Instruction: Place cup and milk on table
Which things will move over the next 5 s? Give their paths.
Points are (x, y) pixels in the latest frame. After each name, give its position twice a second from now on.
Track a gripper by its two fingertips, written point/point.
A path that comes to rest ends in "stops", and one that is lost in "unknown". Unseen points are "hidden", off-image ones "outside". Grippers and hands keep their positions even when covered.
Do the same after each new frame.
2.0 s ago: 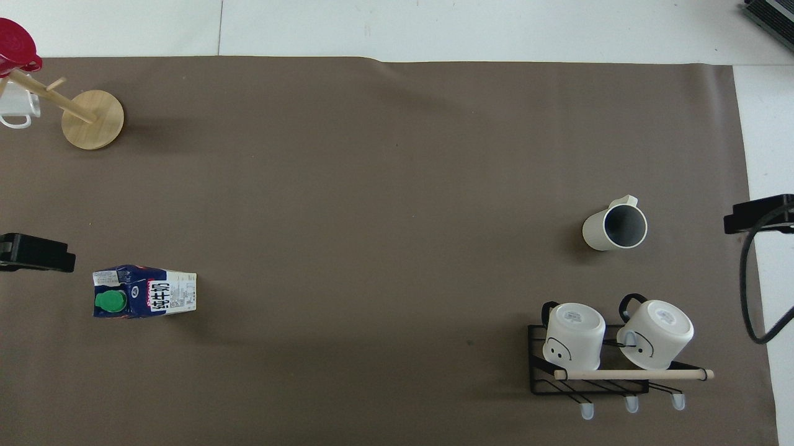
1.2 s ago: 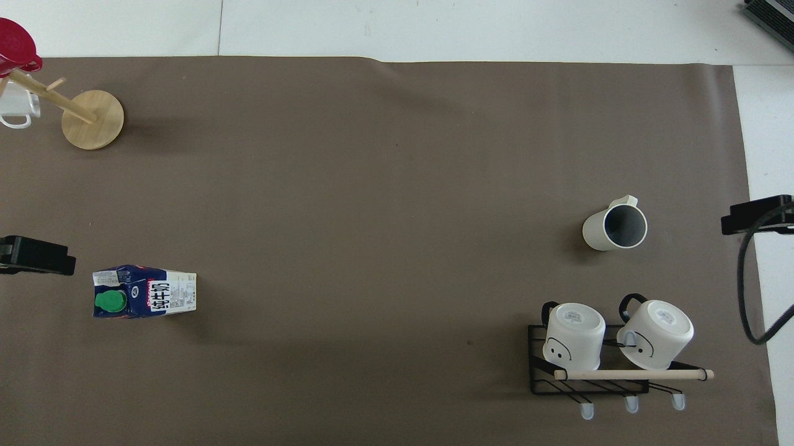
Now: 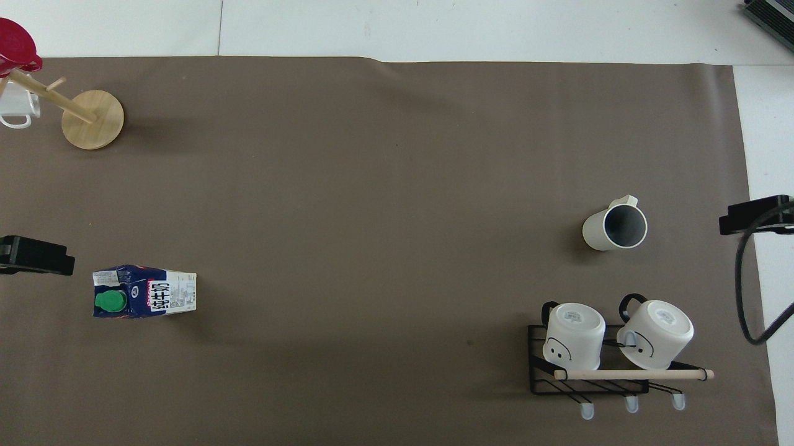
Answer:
white mug with dark interior: (615, 225) (615, 225) (615, 225) (615, 225) (615, 225) (615, 225) (615, 225) (615, 225) (614, 219) (612, 205) (592, 203)
robot's right gripper: outside/(727, 226) outside/(727, 226) outside/(727, 226) outside/(724, 224) (748, 215)/(682, 219) (664, 204)/(613, 212) (628, 215)/(583, 224) (618, 222)/(576, 230) (599, 225)/(591, 226) (597, 202)/(595, 202) (565, 197)/(563, 197)

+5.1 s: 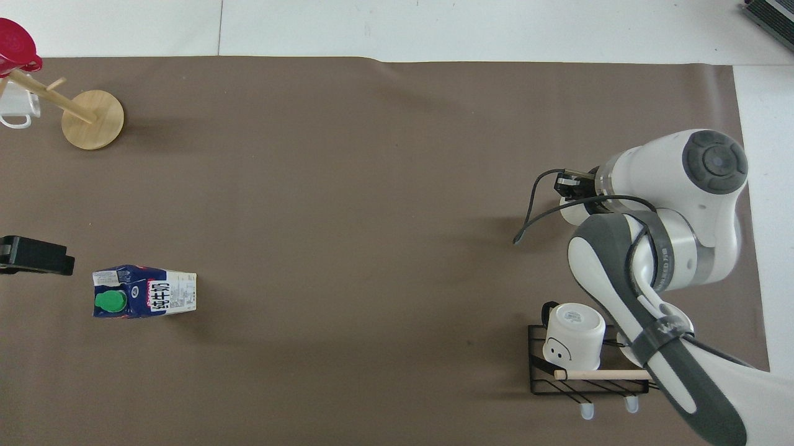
white mug with dark interior: (589, 203) (524, 218) hidden hidden hidden hidden hidden hidden (413, 259) stops
robot's left gripper: (74, 265)/(2, 266) (74, 265)/(2, 266) (74, 265)/(1, 266) (74, 265)/(1, 266) (74, 265)/(2, 266) (90, 281)/(23, 284) (113, 298)/(52, 302) (127, 299)/(68, 301) (141, 293)/(85, 294) (148, 289)/(94, 290) (152, 285)/(104, 284)
robot's right gripper: (557, 199)/(555, 198) (496, 212)/(493, 211) (443, 224)/(441, 223) (396, 243)/(394, 242) (395, 247)/(393, 246) (399, 252)/(398, 251) (406, 256)/(391, 249) (420, 252)/(376, 234) (483, 234)/(431, 218) (569, 211)/(512, 194) (670, 210)/(606, 195)

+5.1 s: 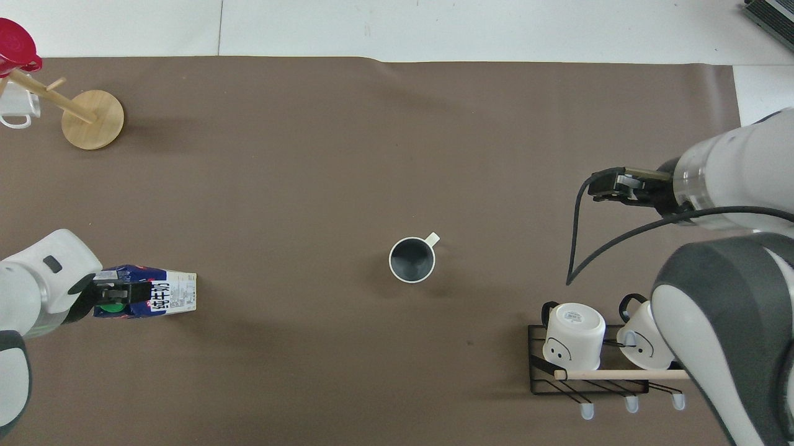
blue milk carton with green cap: (144, 291) (144, 291) (145, 290) (142, 285) (167, 277) (223, 275) (300, 272) (323, 264) (336, 261) stops
robot's left gripper: (151, 285)/(106, 284) (153, 287)/(113, 287) (148, 287)/(120, 286) (146, 276)/(118, 277) (188, 272)/(159, 274) (253, 263)/(223, 267) (312, 265)/(284, 269) (334, 258)/(307, 263) (342, 255)/(314, 261) (351, 258)/(322, 262) (361, 256)/(311, 264)
robot's right gripper: (679, 212)/(614, 197) (737, 216)/(671, 199) outside/(734, 203) outside/(731, 217) outside/(727, 221) outside/(731, 217) outside/(731, 216) outside/(726, 215) stops

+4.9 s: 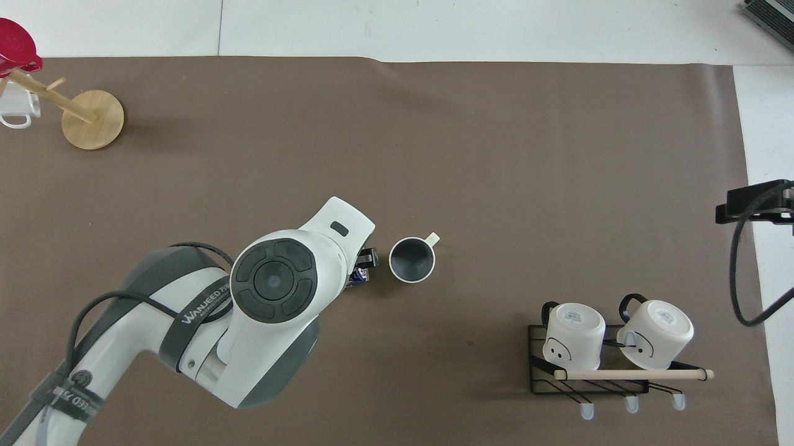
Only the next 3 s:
robot's left gripper: (359, 256)/(313, 264) (357, 249)/(303, 259) (268, 238)/(203, 245) (142, 229)/(73, 237) (110, 235)/(40, 240) stops

